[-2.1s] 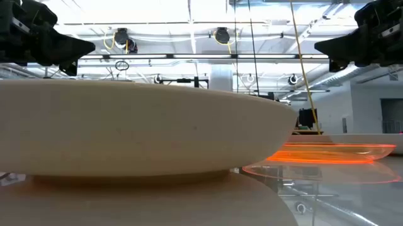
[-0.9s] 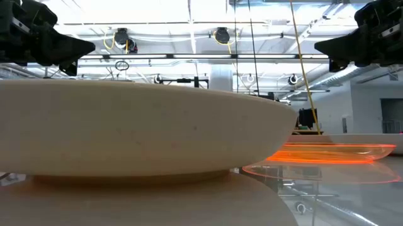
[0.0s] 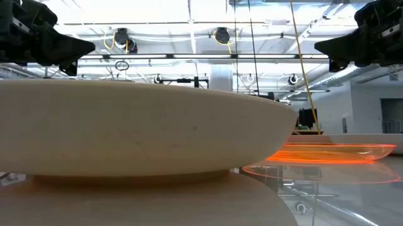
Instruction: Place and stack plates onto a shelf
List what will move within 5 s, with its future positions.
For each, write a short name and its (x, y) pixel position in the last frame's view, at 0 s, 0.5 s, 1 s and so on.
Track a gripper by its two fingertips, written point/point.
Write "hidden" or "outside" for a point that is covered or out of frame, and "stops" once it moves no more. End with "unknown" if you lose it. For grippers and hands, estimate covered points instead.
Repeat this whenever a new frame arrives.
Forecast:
robot's left gripper: (94, 47)/(93, 46) (95, 47)/(93, 47) (95, 46)/(94, 45) (95, 43)/(94, 42) outside outside outside outside outside outside outside
robot's right gripper: (317, 47)/(317, 47) (317, 47)/(317, 47) (317, 47)/(317, 47) (317, 47)/(317, 47) (317, 47)/(317, 47) (317, 47)/(317, 47) (317, 49)/(317, 49) (313, 23)/(313, 23) outside outside (272, 2)/(272, 2)

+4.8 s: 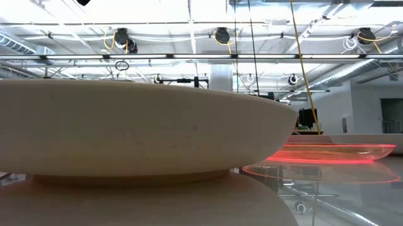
robot's left gripper: outside outside (105, 2)/outside (90, 32)/(89, 30) (2, 12)/outside outside outside outside outside outside outside
robot's right gripper: outside (274, 19)/(274, 19) (283, 26)/(283, 26) (285, 28)/(285, 28) (292, 37)/(292, 37) (291, 37)/(291, 37) (295, 50)/(295, 50) (287, 41)/(287, 41) stops

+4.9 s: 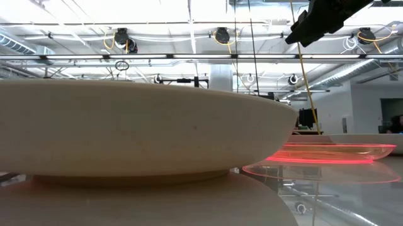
translucent pink plate: hidden hidden hidden hidden hidden (48, 39) (72, 38) (113, 36) (121, 50) (109, 64) (98, 71)
robot's left gripper: outside outside outside outside outside outside outside (104, 19)/(104, 19) (120, 48)/(120, 48) (115, 62)/(115, 62) (107, 68)/(107, 68)

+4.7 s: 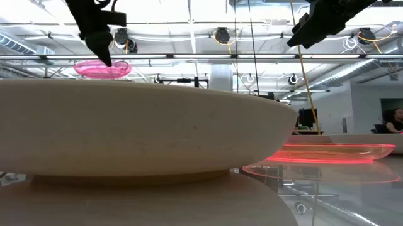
translucent pink plate: (103, 69) (94, 73) (95, 86) hidden hidden hidden hidden hidden hidden hidden hidden
robot's left gripper: (110, 66)/(110, 66) (106, 69)/(106, 69) (108, 84)/(108, 84) (104, 90)/(104, 91) (105, 89)/(107, 91) (115, 81)/(116, 83) (132, 64)/(134, 65) (129, 50)/(130, 49) (121, 40)/(121, 38) (120, 44)/(120, 40) (116, 32)/(115, 26)
robot's right gripper: (290, 43)/(290, 43) (289, 43)/(289, 43) (289, 43)/(289, 43) (289, 43)/(289, 43) (289, 43)/(289, 43) (289, 43)/(289, 43) (288, 50)/(288, 50) (293, 68)/(293, 69) (296, 83)/(295, 83) (304, 105)/(303, 102) (305, 117)/(303, 114)

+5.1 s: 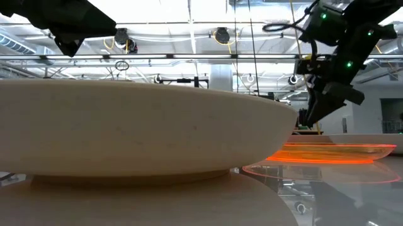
opaque salmon plate: (293, 142) (293, 142) (294, 131) (295, 120) (274, 75) (233, 42) (188, 30) (166, 56) (161, 78) (160, 80) (160, 83)
robot's right gripper: (308, 122)/(306, 119) (314, 141)/(311, 137) (311, 139)/(311, 139) (295, 116)/(295, 116) (278, 71)/(278, 71) (241, 32)/(241, 32) (193, 27)/(193, 27) (173, 59)/(173, 59) (169, 81)/(169, 81) stops

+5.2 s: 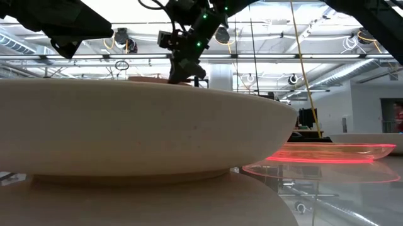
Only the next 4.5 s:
robot's left gripper: (112, 32)/(110, 26) (112, 32)/(109, 26) (112, 32)/(109, 26) (112, 33)/(109, 27) (110, 32)/(107, 26) (109, 33)/(107, 27) (110, 33)/(107, 28) (82, 66)/(76, 61) (40, 114)/(33, 111) (29, 126)/(20, 125)
robot's right gripper: (168, 87)/(168, 87) (166, 86)/(166, 84) (165, 86)/(163, 82) (166, 63)/(165, 60) (198, 16)/(197, 17) outside/(243, 2) (290, 32)/(283, 38) (303, 44)/(294, 50) stops

